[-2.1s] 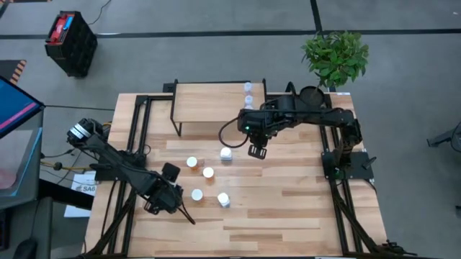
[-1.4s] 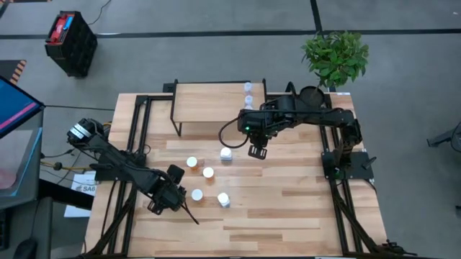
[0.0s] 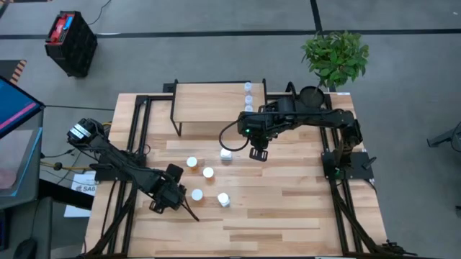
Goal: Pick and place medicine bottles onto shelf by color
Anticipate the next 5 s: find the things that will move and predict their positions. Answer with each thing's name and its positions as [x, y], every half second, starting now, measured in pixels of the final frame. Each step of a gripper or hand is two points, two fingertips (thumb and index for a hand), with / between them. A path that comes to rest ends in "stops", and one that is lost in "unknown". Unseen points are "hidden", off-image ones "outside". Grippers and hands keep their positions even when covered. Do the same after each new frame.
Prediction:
white medicine bottle with blue label: hidden hidden [190, 162] [188, 100] [187, 88] [189, 86] [190, 87] [189, 86] hidden hidden [189, 86]
human hand: outside outside outside outside [137, 256]/[134, 248] [143, 256]/[141, 244] [153, 254]/[151, 237] outside outside outside outside
robot's left gripper: [177, 184]/[171, 197] [177, 184]/[174, 191] [187, 153]/[184, 161] [182, 87]/[182, 94] [183, 84]/[183, 90] [187, 81]/[187, 90] [189, 79]/[189, 88] [194, 74]/[194, 85] [207, 107]/[206, 117] [217, 129]/[214, 140] [232, 135]/[230, 146]
robot's right gripper: [254, 143]/[256, 136] [255, 143]/[256, 136] [256, 144]/[257, 138] [257, 156]/[257, 149] [257, 156]/[257, 149] [256, 153]/[257, 146] [256, 153]/[257, 147] [256, 153]/[257, 147] [260, 161]/[260, 154] [300, 176]/[300, 168] [296, 191]/[296, 183]

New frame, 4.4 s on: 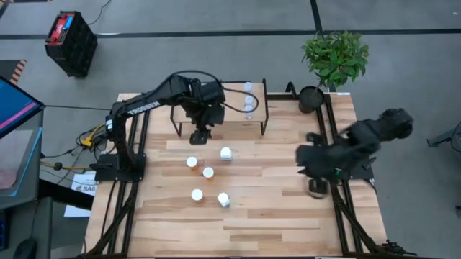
robot's left gripper: [213, 126]/[211, 137] [230, 131]/[228, 143] [229, 138]/[228, 149] [231, 138]/[230, 149] [232, 139]/[231, 150] [234, 142]/[233, 152] [230, 145]/[230, 155] [227, 141]/[228, 155] [228, 143]/[228, 158] [228, 146]/[228, 160] [226, 152]/[226, 158]
robot's right gripper: [297, 174]/[297, 166] [297, 189]/[298, 182] [303, 170]/[304, 162] [281, 183]/[282, 176] [273, 174]/[272, 167] [279, 171]/[278, 164] stops

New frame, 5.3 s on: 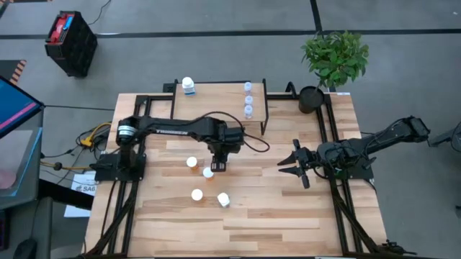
white medicine bottle with blue label: hidden [206, 130] [192, 105] [191, 101] stops
robot's left gripper: [224, 151]/[224, 158] [205, 124]/[205, 131] [190, 100]/[190, 107] [188, 96]/[189, 104] [190, 95]/[190, 103] [189, 93]/[190, 103] [191, 84]/[192, 97] [208, 133]/[208, 146] [229, 177]/[224, 190] [227, 203]/[223, 217] [228, 193]/[222, 206]

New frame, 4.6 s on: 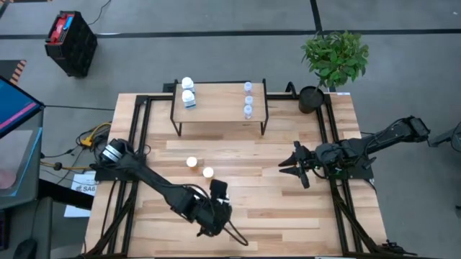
white medicine bottle with blue label: [224, 200] hidden hidden hidden hidden hidden [212, 147] [200, 129] [190, 112] [189, 107] [189, 106]
robot's left gripper: [229, 199]/[226, 213] [225, 190]/[218, 201] [227, 192]/[219, 202] [227, 193]/[218, 202] [231, 195]/[222, 204] [227, 198]/[222, 204] [219, 164]/[215, 171] [199, 112]/[199, 119] [189, 108]/[189, 115] [188, 101]/[189, 108] [189, 102]/[190, 109]

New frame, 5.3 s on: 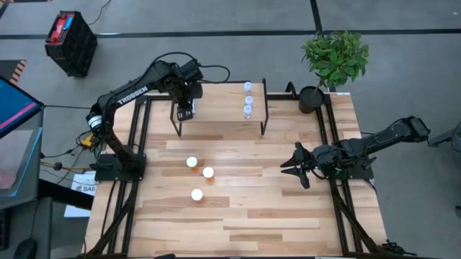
robot's left gripper: [188, 102]/[189, 109] [188, 100]/[189, 110] [190, 95]/[192, 106] [200, 134]/[200, 145] [210, 158]/[209, 169] [210, 165]/[210, 176] [209, 165]/[210, 177] [210, 166]/[211, 178] [206, 163]/[207, 177] [211, 164]/[211, 178] [212, 167]/[212, 180]

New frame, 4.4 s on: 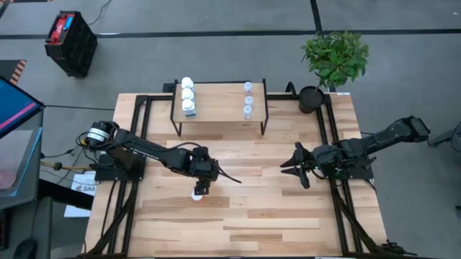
robot's left gripper: [210, 165]/[211, 179] [212, 166]/[213, 180] [211, 171]/[212, 178] [222, 154]/[222, 163] [218, 86]/[221, 95] [218, 83]/[221, 90] [217, 85]/[220, 92] [216, 87]/[220, 94] [219, 90]/[222, 97] [219, 88]/[223, 95] [218, 85]/[223, 95]

